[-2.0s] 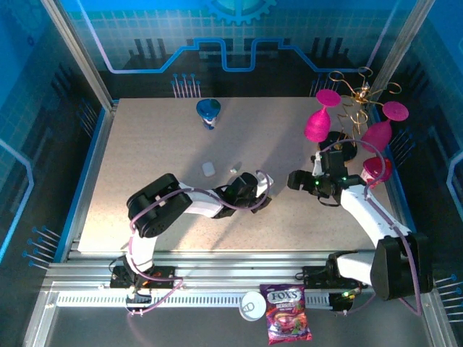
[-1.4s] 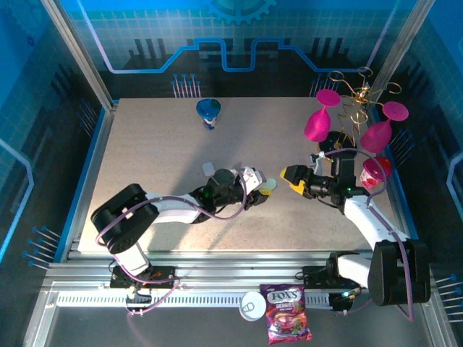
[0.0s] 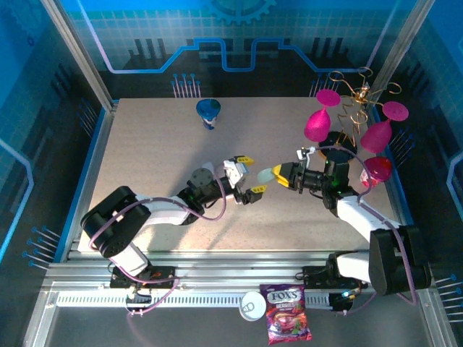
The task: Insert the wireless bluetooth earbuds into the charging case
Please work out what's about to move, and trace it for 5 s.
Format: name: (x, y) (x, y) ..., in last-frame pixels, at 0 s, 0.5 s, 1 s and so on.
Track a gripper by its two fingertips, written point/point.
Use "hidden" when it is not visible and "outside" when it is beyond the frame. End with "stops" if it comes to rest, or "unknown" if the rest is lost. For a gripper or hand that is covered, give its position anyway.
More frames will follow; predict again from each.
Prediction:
mint green charging case: (266, 175) (267, 162) (268, 156) (269, 154) (269, 155) (269, 155) (256, 160) (248, 168) (247, 171) (246, 173) (243, 172)
robot's left gripper: (255, 163)/(266, 185) (253, 157)/(264, 177) (261, 152)/(270, 166) (264, 153)/(270, 163) (265, 152)/(270, 163) (265, 154)/(269, 162) (249, 158)/(253, 165) (245, 169)/(247, 176) (244, 172)/(246, 179) (244, 176)/(245, 184) (240, 175)/(241, 182)
robot's right gripper: (273, 171)/(273, 174) (275, 156)/(274, 159) (276, 151)/(275, 155) (276, 151)/(275, 154) (276, 151)/(275, 154) (278, 148)/(274, 158) (268, 151)/(275, 154) (248, 180)/(260, 163) (249, 176)/(261, 163) (252, 170)/(264, 159) (259, 164)/(270, 153)

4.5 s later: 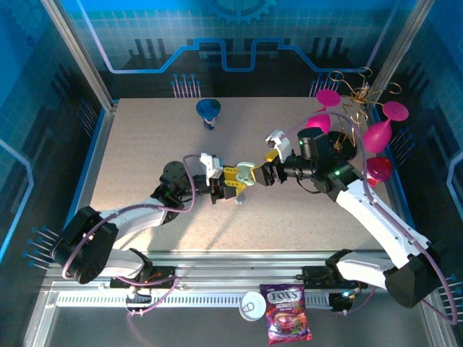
mint green charging case: (246, 173) (243, 172) (236, 170) (232, 172) stops
mint wireless earbud: (239, 202) (239, 202) (239, 202) (239, 202) (239, 202) hidden hidden hidden hidden hidden (247, 188)
robot's left gripper: (244, 176)/(245, 184) (243, 176)/(244, 183) (233, 172)/(235, 179) (229, 173)/(231, 181) stops
robot's right gripper: (252, 170)/(264, 159) (255, 169)/(265, 156) (264, 155)/(277, 155) (245, 168)/(256, 168) (236, 194)/(246, 192) (236, 200)/(243, 198) (235, 201)/(239, 200) (237, 200)/(241, 199) (251, 182)/(255, 183) (252, 179)/(253, 181) (249, 175)/(256, 176)

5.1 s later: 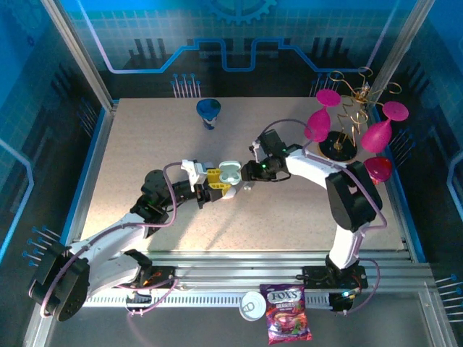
mint green charging case: (230, 173) (230, 173) (230, 173) (230, 173) (230, 173) (231, 173) (231, 173) (233, 172) (234, 166) (245, 161) (250, 162)
robot's left gripper: (227, 176)/(229, 183) (227, 176)/(229, 183) (227, 176)/(229, 183) (227, 176)/(229, 183) (227, 176)/(230, 183) (227, 175)/(230, 183) (227, 175)/(230, 183) (229, 175)/(232, 182) (233, 169)/(237, 175) (243, 165)/(247, 170) (247, 166)/(251, 172)
robot's right gripper: (243, 178)/(252, 178) (239, 183)/(246, 183) (242, 188)/(247, 188) (244, 189)/(247, 189) (257, 187)/(262, 186) (280, 181)/(282, 181) (284, 182)/(285, 182) (279, 180)/(280, 180) (277, 169)/(278, 169) (258, 165)/(260, 165) (248, 161)/(249, 161)

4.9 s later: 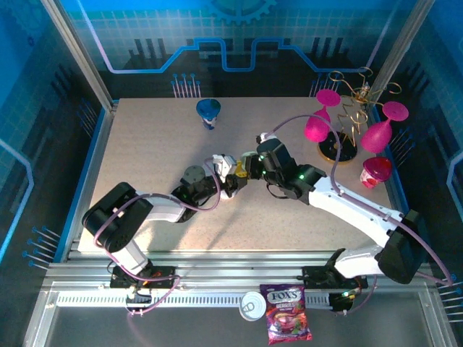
mint green charging case: (250, 162) (250, 161) (250, 160) (248, 159) (239, 160) (230, 160) stops
robot's left gripper: (246, 166)/(251, 172) (247, 164)/(251, 170) (247, 162)/(252, 168) (246, 162)/(251, 168) (231, 161)/(236, 167) (225, 163)/(230, 169) stops
robot's right gripper: (249, 161)/(251, 161) (247, 161)/(248, 161) (244, 161)/(251, 161) (252, 155)/(265, 155) (257, 164)/(269, 165) (237, 164)/(245, 164) (227, 170)/(233, 169) (230, 171)/(233, 170) (247, 179)/(250, 178) (261, 187)/(267, 187) (256, 182)/(263, 180)

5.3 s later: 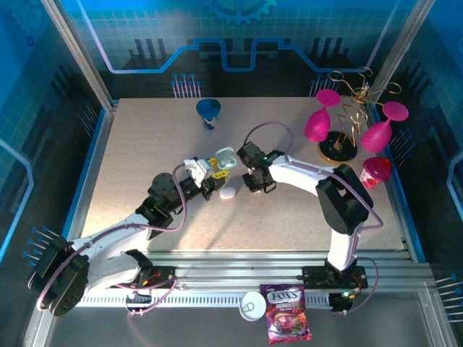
mint green charging case: (226, 160) (224, 161) (224, 161) (224, 161) (224, 161) (225, 161) (229, 164) (232, 167) stops
mint wireless earbud: (222, 164) (221, 166) (221, 166) (221, 166) (221, 166) (221, 166) (225, 169) (227, 171) stops
mint wireless earbud: (257, 190) hidden hidden hidden hidden hidden hidden (234, 167) (235, 169) stops
robot's left gripper: (222, 163)/(227, 169) (220, 164)/(226, 171) (220, 165)/(226, 171) (220, 165)/(226, 171) (220, 165)/(226, 171) (220, 163)/(225, 170) (225, 167)/(230, 173) (228, 170)/(233, 177) stops
robot's right gripper: (254, 185)/(260, 182) (253, 188)/(258, 186) (254, 190)/(258, 188) (254, 189)/(258, 187) (254, 189)/(258, 187) (260, 174)/(264, 173) (241, 163)/(244, 162) (237, 164)/(239, 163) (238, 167)/(239, 166) (237, 166)/(240, 165) (238, 166)/(245, 163)

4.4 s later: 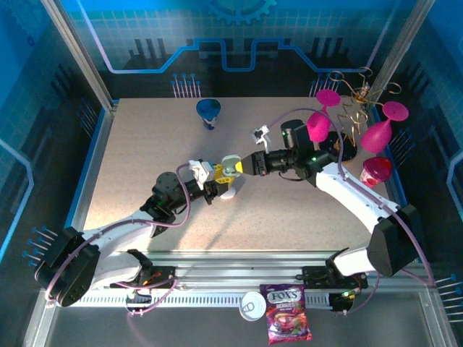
mint green charging case: (232, 166) (233, 167) (234, 170) (236, 170) (235, 167) (235, 165) (247, 169) (257, 182) (262, 183) stops
robot's left gripper: (228, 170)/(232, 176) (228, 169)/(233, 176) (232, 173)/(236, 180) (232, 172)/(236, 179) (230, 167)/(235, 174) (231, 165)/(235, 172) (225, 159)/(239, 182) (222, 181)/(234, 203) (215, 179)/(230, 199) (168, 158)/(194, 167) (152, 168)/(176, 170)
robot's right gripper: (237, 167)/(239, 166) (237, 166)/(242, 165) (235, 153)/(249, 151) (238, 160)/(252, 159) (241, 164)/(250, 168) (236, 169)/(238, 172) (244, 167)/(246, 169) (257, 183)/(261, 184) (260, 185)/(272, 188) (283, 166)/(308, 161) (302, 165)/(327, 163)

